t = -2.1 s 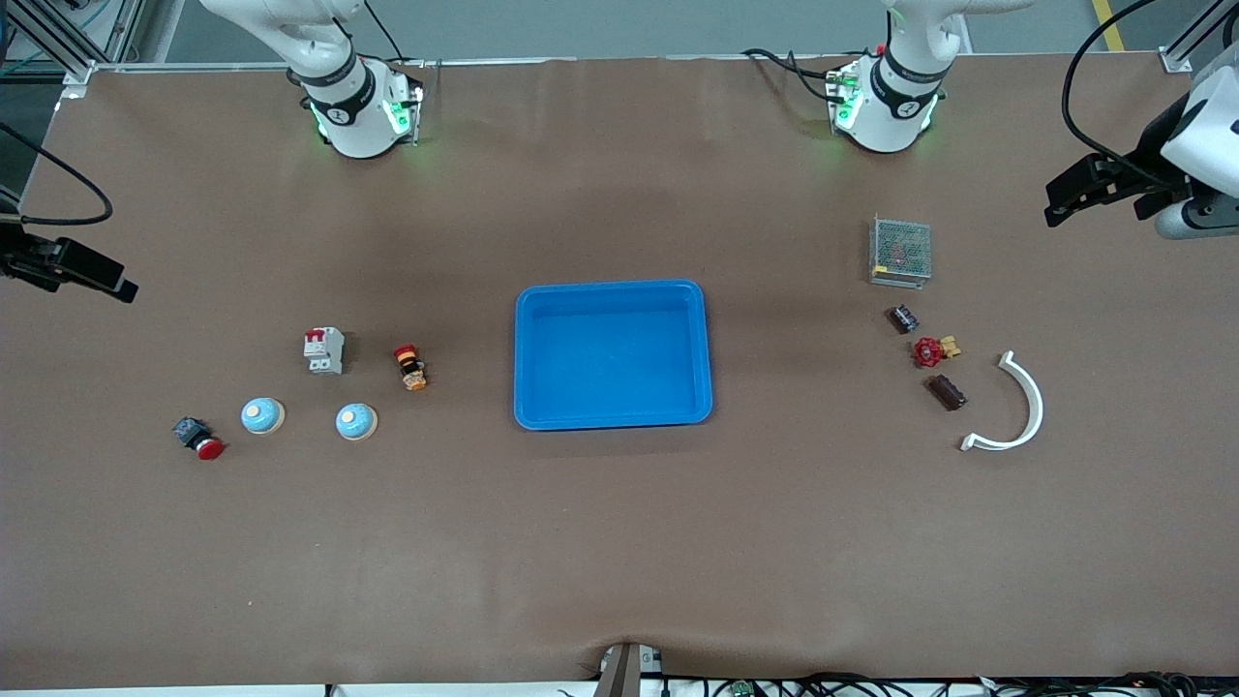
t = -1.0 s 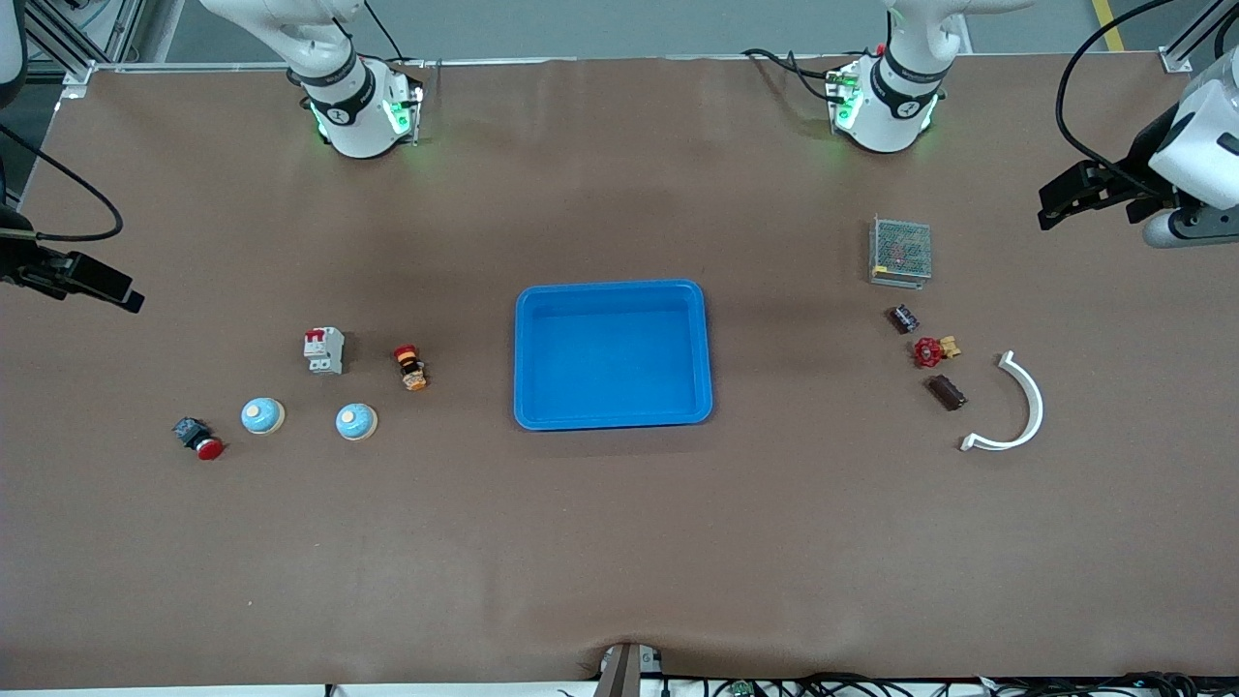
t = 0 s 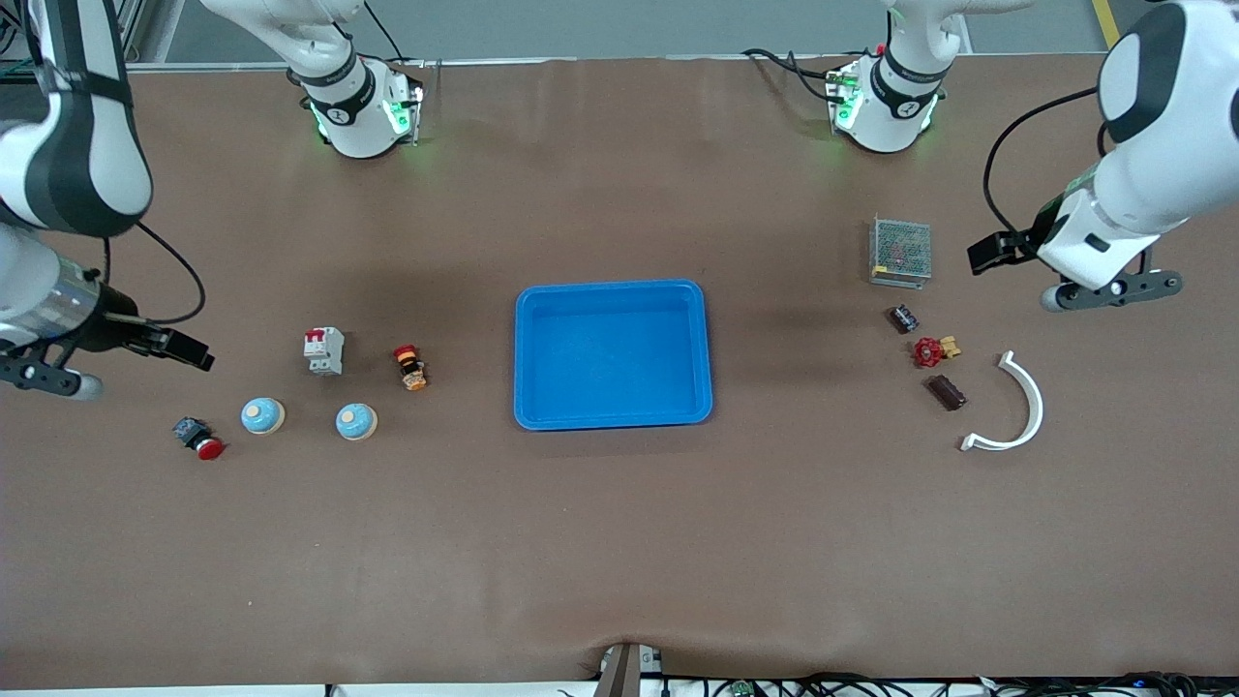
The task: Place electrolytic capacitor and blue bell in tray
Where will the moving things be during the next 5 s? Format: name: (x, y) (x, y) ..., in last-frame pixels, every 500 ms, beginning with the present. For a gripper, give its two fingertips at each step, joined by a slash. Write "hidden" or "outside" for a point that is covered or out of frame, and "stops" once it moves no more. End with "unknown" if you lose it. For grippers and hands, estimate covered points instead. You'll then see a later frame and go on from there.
blue bell: (261, 414) (261, 414) (261, 414) (261, 415) (260, 416) (258, 418) (288, 416) (345, 412) (407, 404) (483, 383) (539, 370)
black electrolytic capacitor: (902, 318) (902, 318) (902, 318) (902, 318) (901, 318) (901, 319) (890, 322) (872, 326) (846, 329) (792, 327) (735, 326)
robot's left gripper: (977, 269)/(1043, 259) (948, 286)/(1006, 274) (931, 294)/(973, 278) (915, 311)/(946, 293) (899, 326)/(926, 308) (891, 328)/(913, 312) (893, 325)/(907, 314) (884, 329)/(896, 319) (842, 334)/(853, 321) (789, 330)/(799, 316) (729, 330)/(738, 316)
robot's right gripper: (151, 350)/(207, 364) (181, 389)/(231, 404) (212, 416)/(261, 429) (230, 417)/(277, 429) (236, 413)/(282, 426) (246, 414)/(277, 423) (245, 412)/(275, 426) (329, 407)/(351, 434) (398, 393)/(414, 425) (477, 371)/(487, 404) (535, 354)/(543, 387)

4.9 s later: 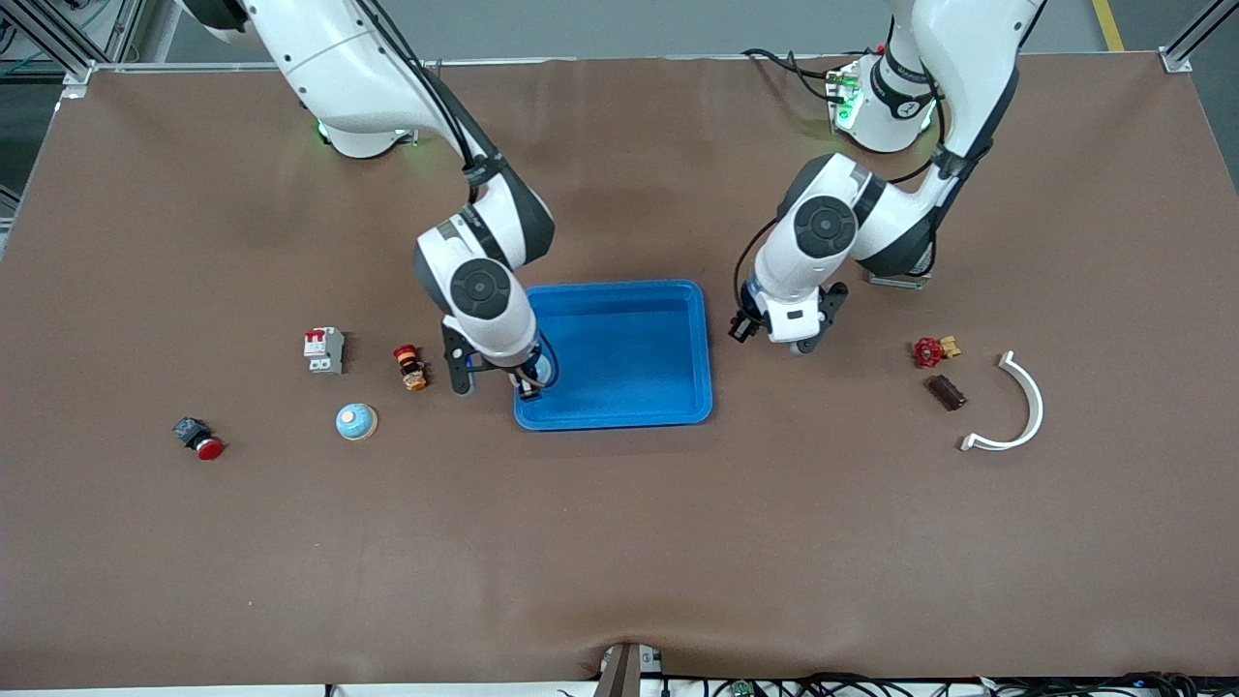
blue bell: (534, 370) (553, 373) stops
black electrolytic capacitor: (743, 325) (709, 328) (685, 331) (670, 329) stops
robot's left gripper: (738, 330)/(747, 316) (701, 331)/(709, 316) (680, 333)/(688, 318) (666, 330)/(674, 315) (662, 328)/(670, 313) (656, 341)/(671, 312) (702, 351)/(723, 303) (788, 357)/(815, 308) (867, 358)/(905, 315) (910, 356)/(953, 320) (924, 366)/(967, 333)
robot's right gripper: (525, 355)/(533, 388) (549, 357)/(557, 389) (554, 366)/(561, 397) (550, 362)/(561, 405) (527, 357)/(551, 401) (473, 371)/(513, 407) (395, 398)/(445, 421) (346, 413)/(399, 425) (316, 421)/(369, 425) stops

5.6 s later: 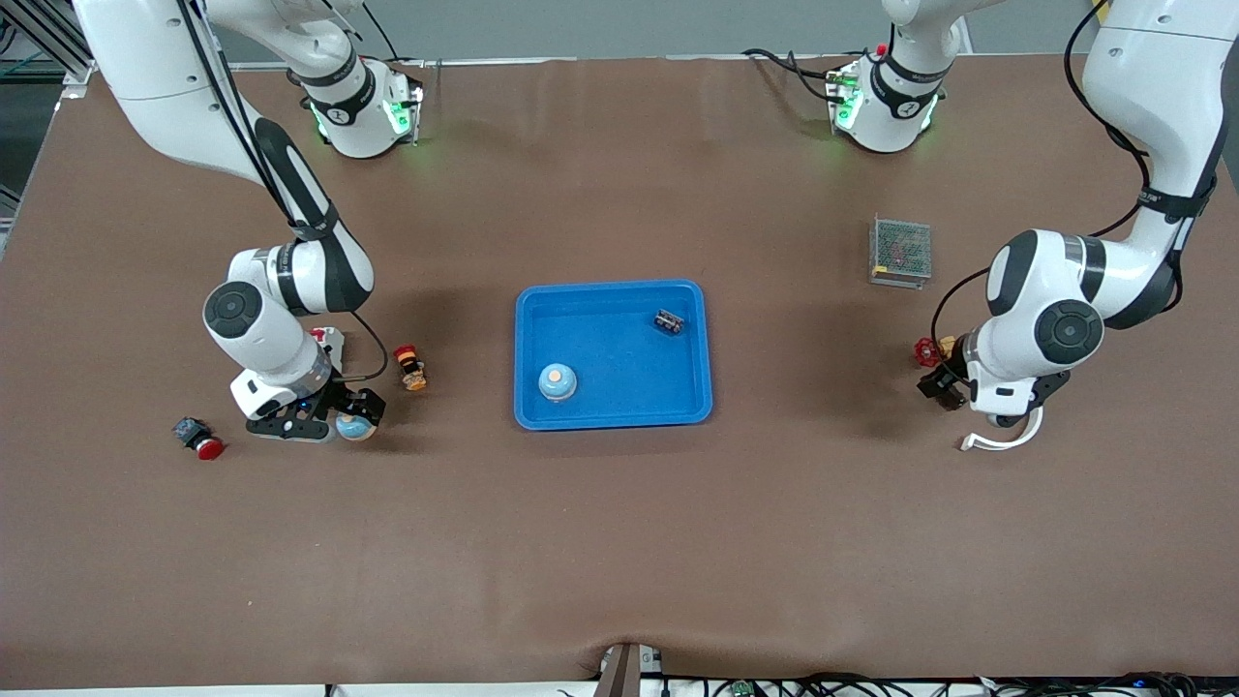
blue bell: (356, 420) (356, 420) (356, 420) (356, 421) (356, 422) (375, 413) (422, 392) (481, 350) (512, 332) (528, 334) (546, 330)
dark brown electrolytic capacitor: (947, 391) (947, 391) (947, 391) (947, 392) (949, 393) (939, 395) (915, 397) (868, 392) (809, 385) (743, 380) (694, 376)
robot's left gripper: (928, 382)/(967, 349) (932, 395)/(965, 364) (941, 399)/(969, 371) (940, 399)/(961, 378) (943, 396)/(955, 384) (934, 398)/(945, 384) (909, 398)/(920, 383) (868, 394)/(876, 377) (796, 384)/(803, 366) (734, 378)/(739, 360) (685, 374)/(690, 356)
robot's right gripper: (325, 418)/(374, 422) (328, 419)/(377, 423) (330, 419)/(378, 423) (332, 420)/(378, 423) (343, 421)/(376, 426) (365, 406)/(394, 418) (414, 381)/(440, 401) (479, 336)/(504, 359) (508, 310)/(531, 334) (525, 316)/(547, 341) (537, 320)/(558, 344)

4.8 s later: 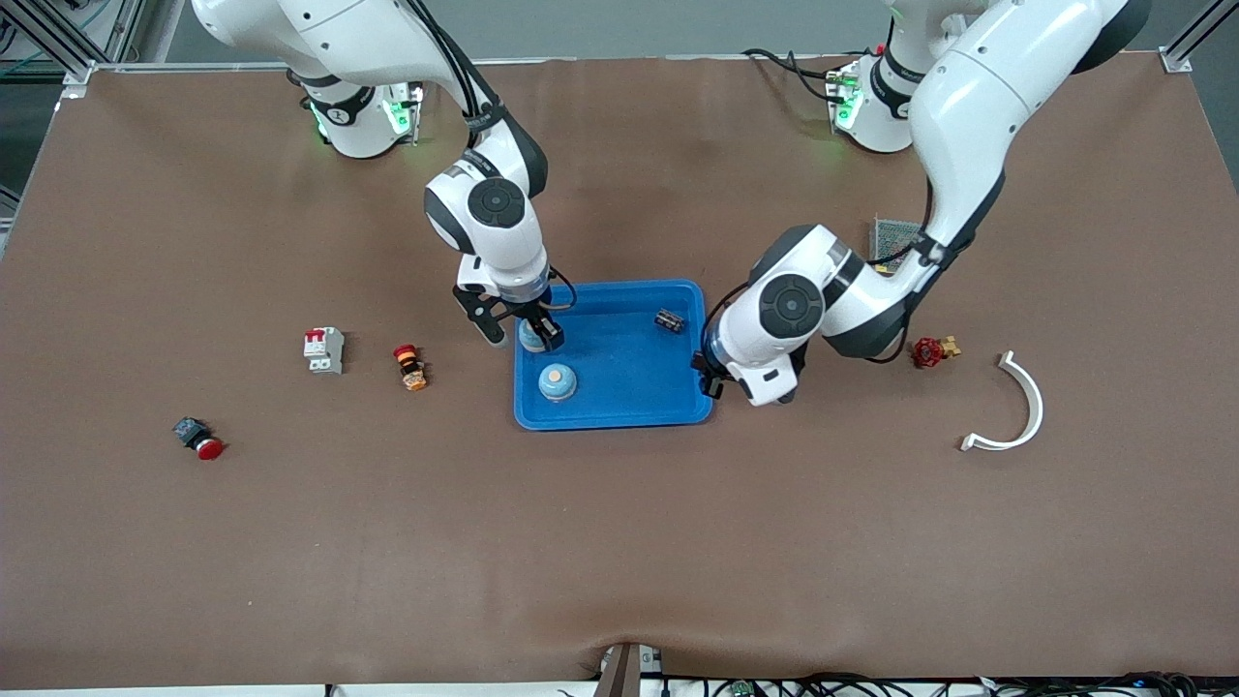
dark brown electrolytic capacitor: (710, 378) (681, 376) (671, 380) stops
robot's left gripper: (705, 375)/(711, 357) (674, 373)/(679, 356) (667, 383)/(672, 366) (662, 382)/(667, 366) (662, 386)/(668, 363) (659, 409)/(672, 362) (674, 409)/(687, 359) (716, 404)/(736, 352) (767, 396)/(798, 345) (824, 382)/(866, 335) (866, 360)/(917, 317)
robot's right gripper: (529, 322)/(550, 346) (547, 314)/(568, 337) (549, 314)/(570, 338) (550, 315)/(574, 342) (542, 307)/(572, 342) (505, 318)/(545, 348) (402, 363)/(455, 380) (268, 373)/(332, 375) (186, 359)/(257, 359) (76, 333)/(159, 331) outside/(81, 279)

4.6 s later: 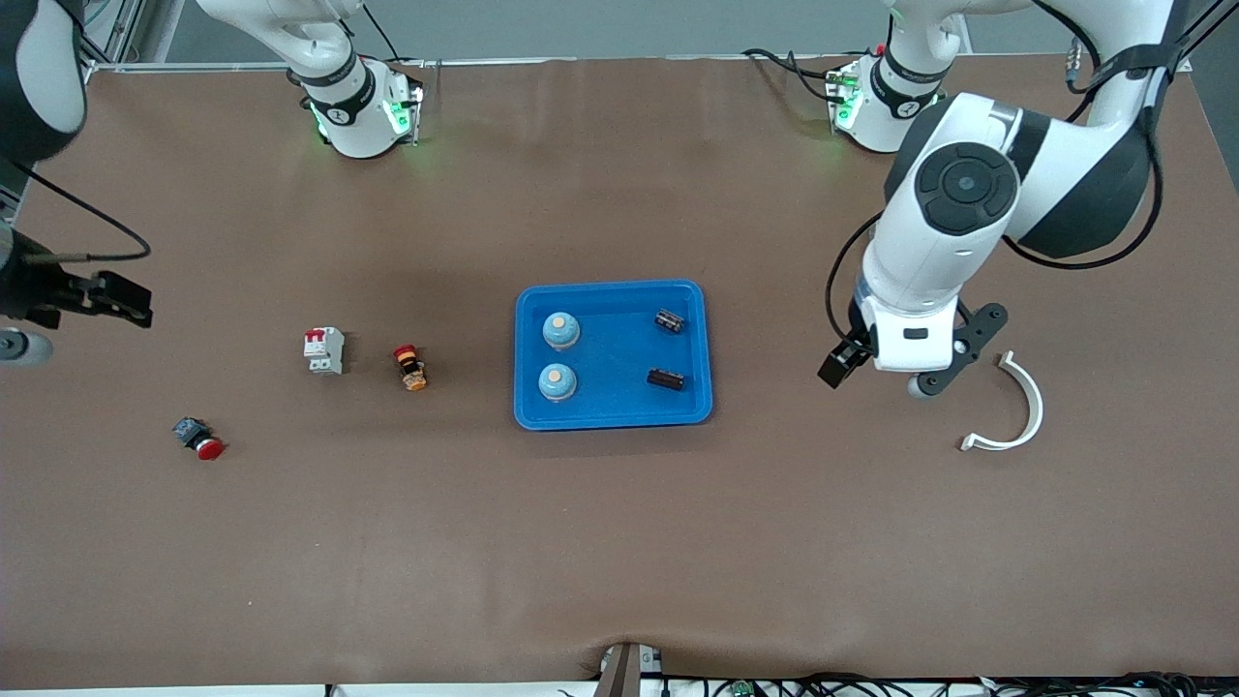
robot's left gripper: (836, 378)/(880, 331) (876, 356)/(929, 314) (928, 344)/(989, 308) (975, 325)/(1044, 298) (998, 314)/(1073, 293) (1018, 308)/(1096, 293) (1045, 283)/(1129, 270) (1072, 266)/(1161, 257) (1081, 235)/(1175, 234) (1068, 219)/(1156, 223) (1043, 218)/(1129, 225)
robot's right gripper: (63, 323)/(148, 322) outside/(69, 274) outside/(63, 272) outside/(59, 274) outside/(62, 278) outside/(75, 274) (9, 266)/(89, 271) (18, 259)/(95, 265) (17, 254)/(91, 262) (12, 253)/(86, 262) (11, 268)/(86, 275)

